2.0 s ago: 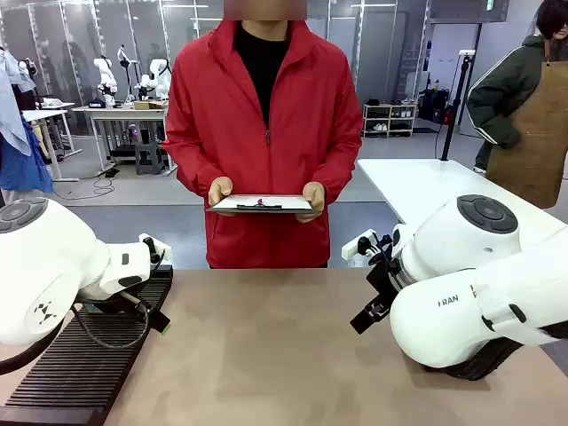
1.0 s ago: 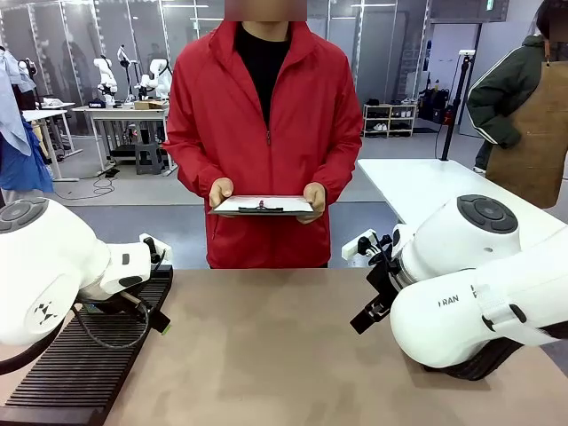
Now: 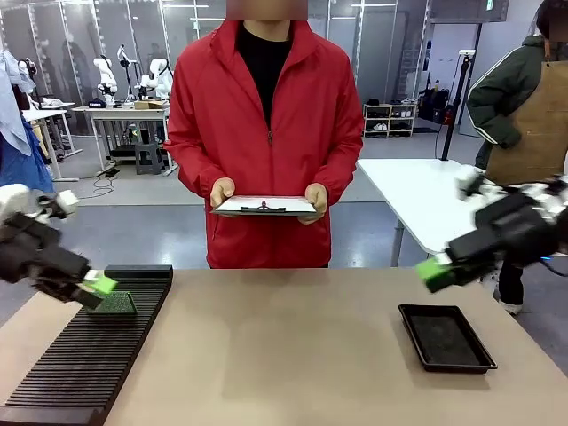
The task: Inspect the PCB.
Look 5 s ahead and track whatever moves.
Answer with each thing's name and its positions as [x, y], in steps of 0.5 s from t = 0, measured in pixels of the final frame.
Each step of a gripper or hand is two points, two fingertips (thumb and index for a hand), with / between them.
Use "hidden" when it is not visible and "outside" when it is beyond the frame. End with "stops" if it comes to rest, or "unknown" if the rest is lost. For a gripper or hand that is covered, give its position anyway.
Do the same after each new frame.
robot's left gripper: [116, 291]/[106, 303] outside outside outside outside outside outside [46, 293]/[39, 277] [45, 294]/[39, 280] [54, 289]/[48, 268] [71, 297]/[79, 265]
robot's right gripper: [423, 288]/[415, 274] [534, 316]/[550, 280] outside outside stops

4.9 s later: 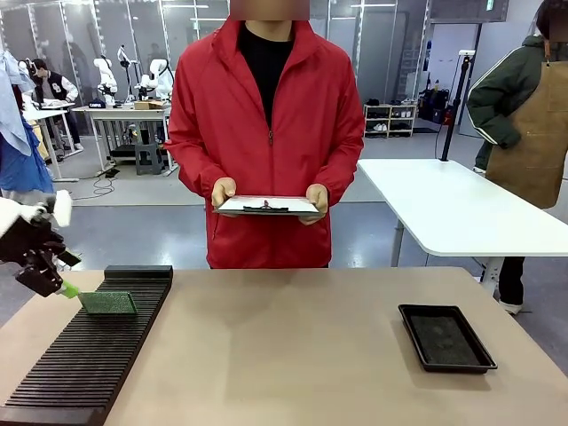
green circuit board: [106, 303] [106, 303] [106, 303] [106, 303] [106, 303] [106, 303] [107, 302] [110, 301] [108, 297] [112, 280] [115, 280]
robot's left gripper: [74, 294]/[78, 264] [63, 297]/[76, 264] [60, 301]/[73, 269] [65, 301]/[78, 268] [80, 310]/[95, 278] [81, 315]/[96, 283] [89, 305]/[94, 295] [91, 306]/[94, 300] [90, 302]/[90, 301] [90, 286]/[91, 285] [98, 294]/[98, 293]

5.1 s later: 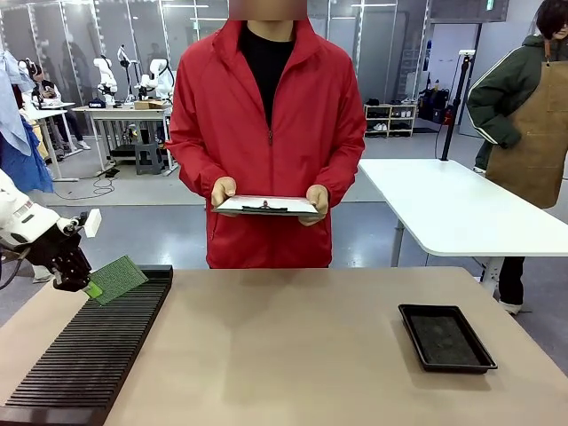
green circuit board: [115, 280] [120, 274] [131, 249] [137, 235] [142, 235] [159, 241] [179, 247] stops
clipboard with white paper: [266, 206] [267, 207] [267, 206] [268, 204] [268, 203] [272, 203] [273, 203] [273, 203] [273, 203] [274, 203] [278, 200]
robot's left gripper: [98, 293]/[99, 293] [105, 292]/[106, 291] [125, 269]/[125, 269] [140, 245]/[140, 246] [141, 247]/[141, 247] [161, 248]/[162, 249] [183, 254]/[183, 255] [177, 254]/[177, 255] stops

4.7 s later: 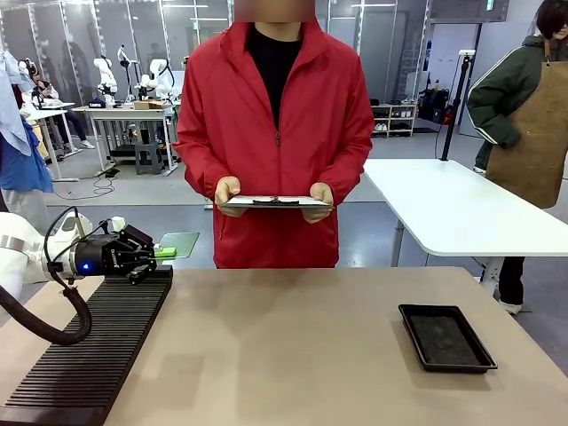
green circuit board: [176, 246] [176, 246] [176, 246] [176, 246] [176, 246] [176, 246] [180, 241] [188, 232] [193, 224] stops
clipboard with white paper: [275, 202] [280, 199] [286, 195] [291, 191] [291, 187] [278, 187] [273, 191] [276, 196] [280, 199] [287, 200] [289, 201]
hand on the left: [235, 192]/[244, 212] [217, 205]/[227, 224] [199, 218]/[210, 236] [180, 231]/[193, 248] [179, 236]/[188, 248] [180, 237]/[185, 248] [184, 232]/[187, 243] [193, 223]/[192, 234] [198, 215]/[200, 229] [201, 213]/[203, 229] [203, 213]/[206, 229]
hand on the right: [317, 196]/[304, 214] [321, 193]/[308, 210] [325, 190]/[312, 206] [329, 187]/[316, 201] [322, 182]/[309, 195] [314, 182]/[301, 195] [314, 186]/[301, 200] [318, 191]/[305, 208] [323, 193]/[311, 212] [328, 194]/[316, 214] [331, 196]/[319, 216]
robot's left gripper: [177, 255]/[177, 256] [177, 255]/[177, 256] [177, 255]/[177, 256] [177, 255]/[177, 256] [177, 255]/[177, 256] [176, 251]/[177, 260] [167, 237]/[173, 273] stops

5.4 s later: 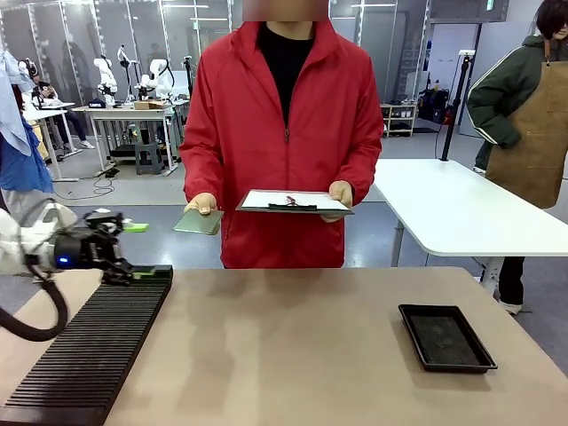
green circuit board: [199, 221] [199, 214] [261, 155] [284, 124] [283, 119] [288, 124] [295, 134] [287, 146] [271, 143] [268, 160] [275, 173]
clipboard with white paper: [294, 202] [296, 203] [293, 201] [291, 200] [288, 200] [289, 199] [297, 197] [295, 197] [288, 194] [285, 195] [279, 200]
hand on the left: [205, 212]/[208, 228] [207, 204]/[198, 212] [247, 153]/[248, 151] [264, 130]/[267, 122] [264, 124]/[269, 124] [270, 121]/[273, 130] [280, 130]/[281, 139] [282, 141]/[283, 150] [277, 138]/[285, 147] [273, 154]/[284, 158] [279, 166]/[282, 176]
hand on the right: [335, 197]/[322, 217] [337, 197]/[324, 217] [334, 196]/[321, 215] [332, 195]/[319, 214] [330, 194]/[317, 214] [330, 193]/[318, 211] [335, 190]/[322, 208] [336, 190]/[322, 208] [332, 191]/[318, 205] [323, 194]/[308, 207] [314, 195]/[300, 211]
robot's left gripper: [150, 232]/[157, 269] [17, 232]/[36, 277] outside outside stops

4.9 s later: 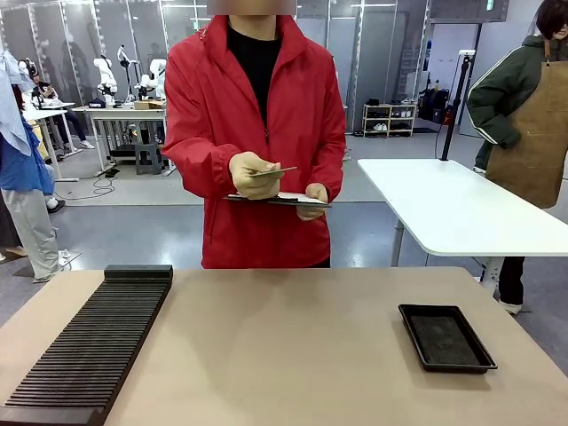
green circuit board: [273, 171] [283, 180] [296, 178] [305, 174] [313, 173] [319, 177] [323, 178] [321, 180] [318, 178] [316, 180] [314, 181]
clipboard with white paper: [279, 200] [281, 201] [286, 198] [291, 197] [295, 198] stops
hand on the left: [278, 165]/[282, 174] [284, 171]/[283, 184] [298, 170]/[296, 183] [305, 168]/[309, 178] [312, 169]/[320, 177] [317, 172]/[325, 180] [321, 172]/[328, 181] [320, 175]/[326, 184] [318, 172]/[325, 181] [316, 169]/[316, 186] [315, 170]/[314, 189]
hand on the right: [313, 195]/[299, 211] [316, 196]/[303, 212] [326, 193]/[312, 209] [332, 193]/[317, 208] [337, 194]/[322, 208] stops
robot's right gripper: outside outside outside [526, 243]/[546, 178] [453, 220]/[461, 156] [382, 205]/[380, 142] [334, 207]/[328, 146] [322, 210]/[318, 157] [314, 196]/[312, 171] [312, 184]/[312, 183] [312, 186]/[312, 184]

